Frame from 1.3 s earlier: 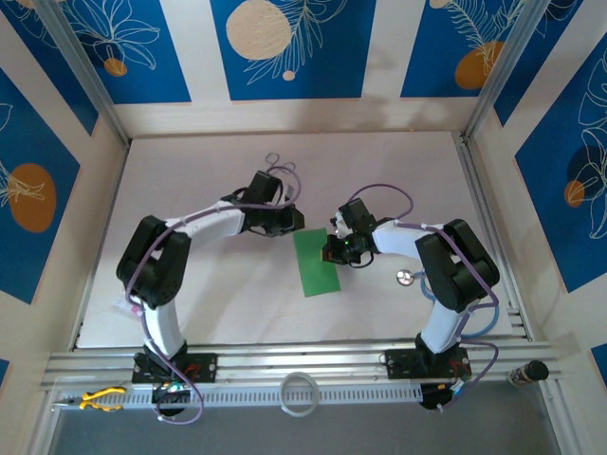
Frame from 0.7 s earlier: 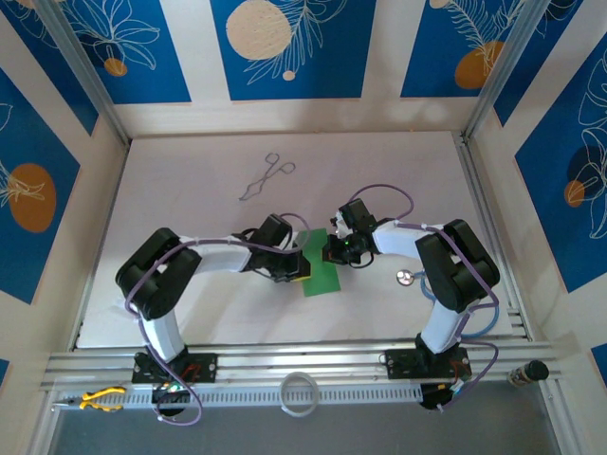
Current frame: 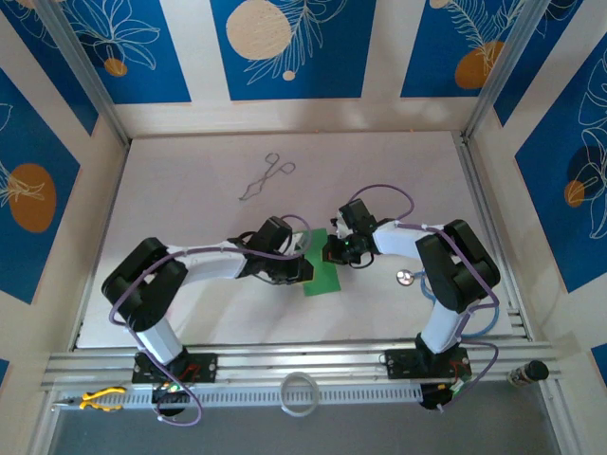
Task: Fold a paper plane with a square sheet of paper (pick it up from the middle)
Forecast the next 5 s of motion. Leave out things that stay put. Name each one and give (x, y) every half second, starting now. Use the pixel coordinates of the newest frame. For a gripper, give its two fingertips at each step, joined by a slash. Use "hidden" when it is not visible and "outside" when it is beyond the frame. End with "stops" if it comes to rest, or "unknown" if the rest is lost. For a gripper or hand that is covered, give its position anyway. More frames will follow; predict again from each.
robot's left gripper: (312, 278)/(316, 277) (315, 291)/(318, 290) (308, 294)/(311, 293) (312, 258)/(315, 257) (309, 262)/(312, 261) (307, 242)/(311, 241) (303, 240)/(307, 238) (296, 229)/(300, 227) (304, 227)/(308, 226) (307, 239)/(311, 238) (306, 240)/(310, 238)
robot's right gripper: (331, 253)/(331, 253) (331, 254)/(331, 254) (331, 254)/(331, 254) (331, 254)/(331, 254) (331, 254)/(331, 254) (331, 254)/(331, 254) (331, 254)/(331, 254) (331, 254)/(331, 254) (332, 240)/(338, 242) (341, 265)/(350, 271) (337, 276)/(348, 283)

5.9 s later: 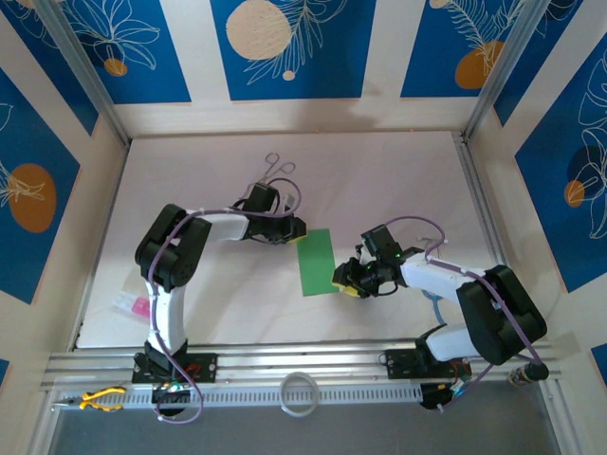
robot's right gripper: (339, 277)/(350, 283) (337, 276)/(348, 282) (336, 279)/(347, 286) (338, 278)/(348, 284) (336, 279)/(348, 286) (335, 278)/(346, 286) (333, 270)/(343, 279) (336, 271)/(346, 280) (335, 270)/(345, 279) (326, 254)/(336, 262) (325, 254)/(335, 260)

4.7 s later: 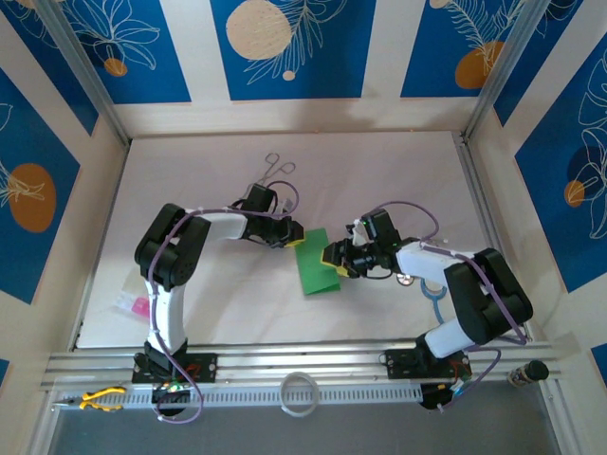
robot's left gripper: (303, 240)/(307, 238) (303, 240)/(308, 238) (304, 233)/(310, 230) (301, 226)/(308, 225) (297, 240)/(303, 239) (302, 244)/(305, 243) (310, 270)/(312, 271) (317, 267)/(326, 274) (319, 273)/(331, 289) (320, 273)/(327, 283) (323, 276)/(324, 277)
robot's right gripper: (326, 254)/(337, 261) (326, 257)/(333, 262) (329, 258)/(331, 260) (328, 256)/(332, 259) (329, 258)/(332, 260) (329, 258)/(333, 260) (329, 255)/(332, 256) (328, 251)/(329, 252) stops

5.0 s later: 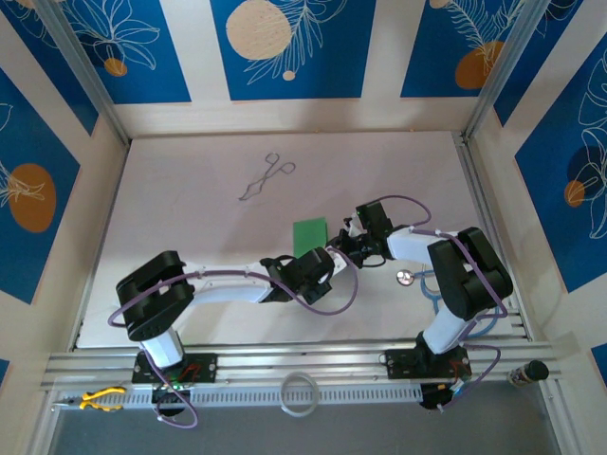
green paper sheet: (311, 252) (317, 256) (324, 257) stops
robot's left gripper: (323, 276)/(324, 277) (326, 276)/(327, 276) (333, 269)/(333, 269) (334, 269)/(334, 269) (329, 264)/(330, 265) (317, 266)/(318, 266) (315, 262)/(315, 262) stops
robot's right gripper: (329, 250)/(331, 252) (341, 247)/(347, 252) (355, 258)/(358, 261) (347, 270)/(347, 271) stops

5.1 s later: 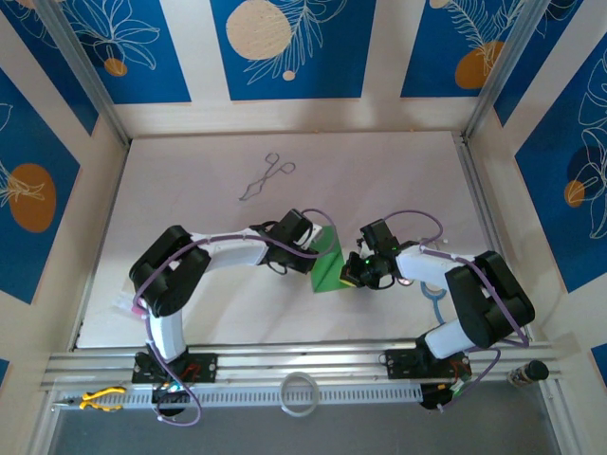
robot's right gripper: (348, 274)/(349, 274) (349, 274)/(349, 274) (348, 274)/(348, 274) (346, 263)/(346, 263) (337, 256)/(337, 256) (330, 255)/(330, 255) (330, 256)/(330, 256) (336, 253)/(336, 254) (344, 271)/(344, 271) stops

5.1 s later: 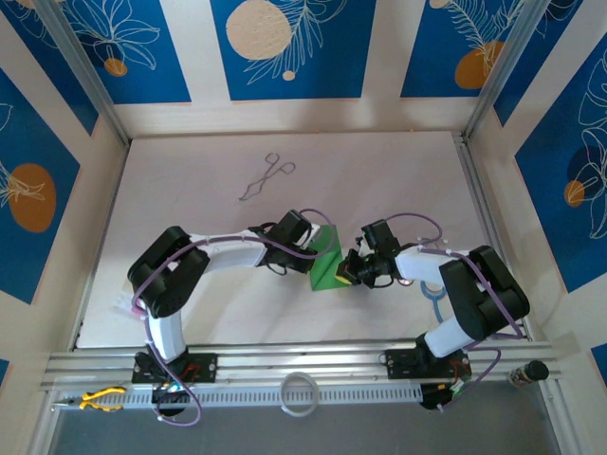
robot's left gripper: (311, 260)/(312, 260) (310, 260)/(310, 260) (310, 261)/(310, 261) (310, 261)/(310, 261) (310, 261)/(310, 261) (310, 261)/(310, 261) (304, 257)/(311, 259) (324, 259)/(324, 259) (327, 274)/(327, 274) (323, 280)/(323, 280) (321, 282)/(321, 282)
robot's right gripper: (343, 271)/(343, 271) (343, 271)/(343, 271) (343, 271)/(343, 271) (337, 260)/(337, 260) (326, 254)/(326, 254) (330, 262)/(330, 262) stops

